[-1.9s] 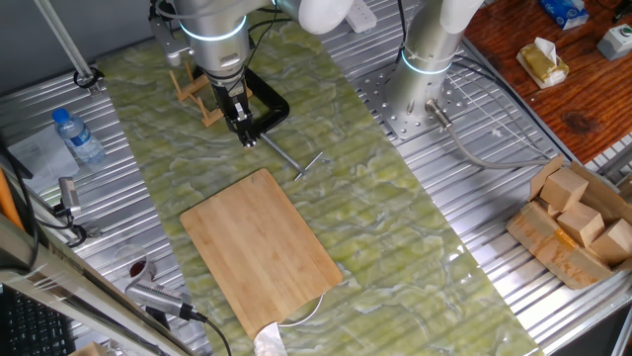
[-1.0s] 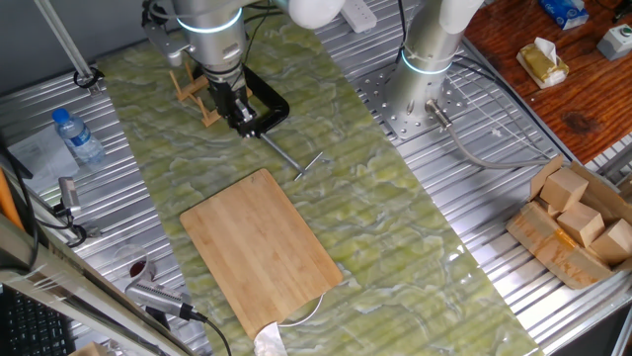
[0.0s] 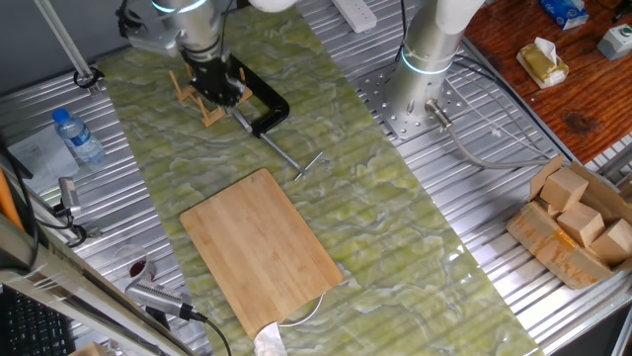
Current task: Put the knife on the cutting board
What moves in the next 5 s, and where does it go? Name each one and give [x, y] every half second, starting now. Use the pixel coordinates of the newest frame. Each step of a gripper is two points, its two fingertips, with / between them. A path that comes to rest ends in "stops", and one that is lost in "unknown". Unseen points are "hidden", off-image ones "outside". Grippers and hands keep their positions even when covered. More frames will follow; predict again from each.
gripper: [234, 112]/[234, 112] [232, 98]/[232, 98] [231, 95]/[231, 95] [231, 95]/[231, 95] [229, 92]/[229, 92] [217, 80]/[217, 80] [214, 69]/[207, 71] [213, 64]/[206, 68] [211, 65]/[205, 69] [210, 71]/[204, 75] [212, 73]/[205, 77]

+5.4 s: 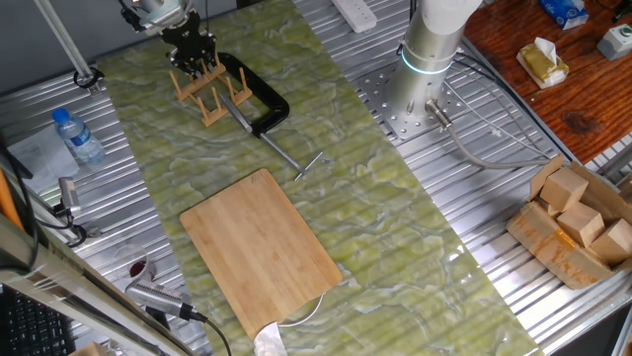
steel cleaver knife: [222, 98] [222, 98] [222, 98] [223, 97] [224, 96] [225, 90] [227, 82] [227, 89] [226, 97] [222, 108] [221, 111]
gripper: [214, 75]/[208, 79] [217, 78]/[211, 82] [218, 80]/[212, 84] [218, 81]/[212, 85] [214, 82]/[214, 82] [215, 74]/[215, 74] [216, 65]/[216, 65] [217, 63]/[216, 63] [224, 73]/[223, 74] [231, 87]/[231, 87] [234, 94]/[233, 94]

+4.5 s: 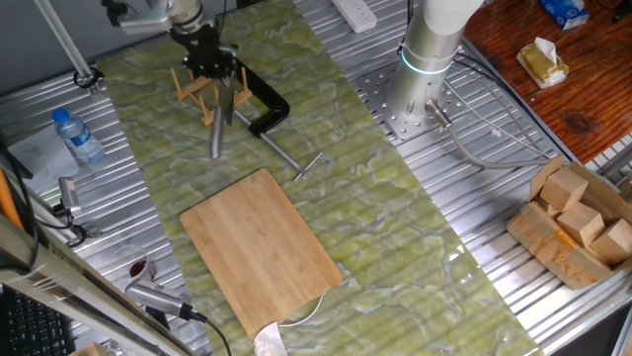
steel cleaver knife: [222, 108] [221, 111] [221, 109] [221, 107] [229, 127] [237, 147] [243, 162] [243, 161] [241, 163] [234, 177] [228, 187]
grey box with red button: [616, 42] [613, 53] [603, 59] [596, 59] stops
blue tissue pack: [564, 11] [564, 11] [564, 11] [564, 11] [565, 12] [570, 13] [584, 18] [617, 29] stops
gripper: [231, 87]/[231, 87] [234, 94]/[233, 94] [234, 95]/[234, 95] [235, 98]/[235, 98] [253, 129]/[252, 129] [262, 148]/[262, 147] [262, 148]/[262, 147] [262, 147]/[262, 146] [262, 147]/[262, 147] [251, 163]/[251, 163] [249, 169]/[249, 169]

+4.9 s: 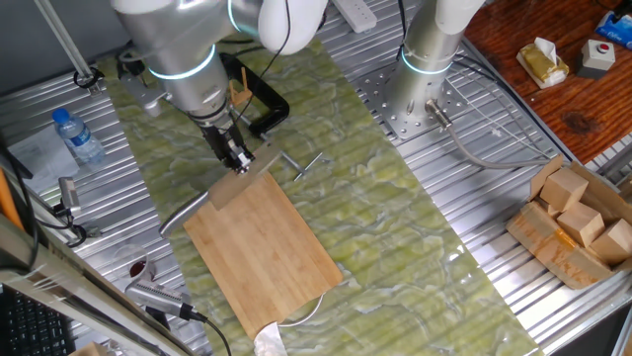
steel cleaver knife: [228, 187] [229, 187] [229, 188] [230, 191] [242, 211] [245, 219] [247, 221] [247, 221] [251, 232] [260, 251] [263, 255]
gripper: [248, 171]/[248, 171] [248, 171]/[247, 171] [249, 170]/[248, 170] [251, 173]/[250, 173] [265, 199]/[264, 199] [266, 206]/[266, 206] [265, 207]/[265, 207] [266, 207]/[265, 206] [272, 220]/[272, 220] [281, 239]/[281, 239] [282, 243]/[282, 243]

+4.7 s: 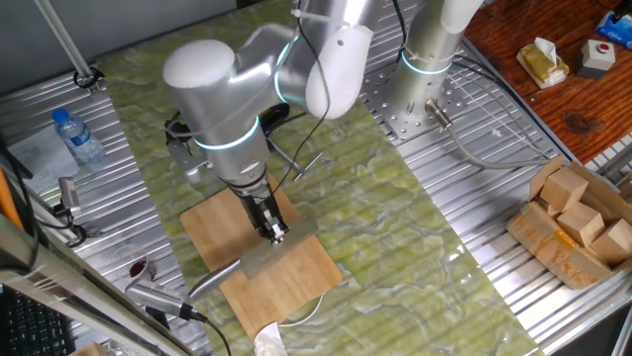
gripper: [283, 241]/[282, 241] [282, 243]/[282, 243] [283, 246]/[283, 245] [283, 247]/[283, 247] [283, 249]/[283, 249] [284, 251]/[284, 251] stops

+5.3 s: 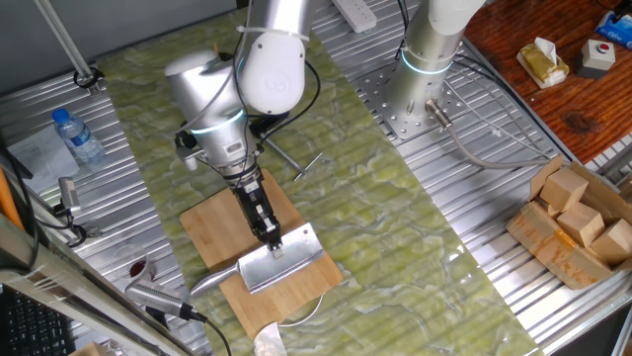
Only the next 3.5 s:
gripper: [286, 256]/[283, 253] [286, 256]/[283, 253] [286, 256]/[283, 252] [286, 256]/[282, 252] [286, 256]/[281, 251] [288, 257]/[279, 249] [280, 245]/[273, 239] [268, 212]/[268, 212]

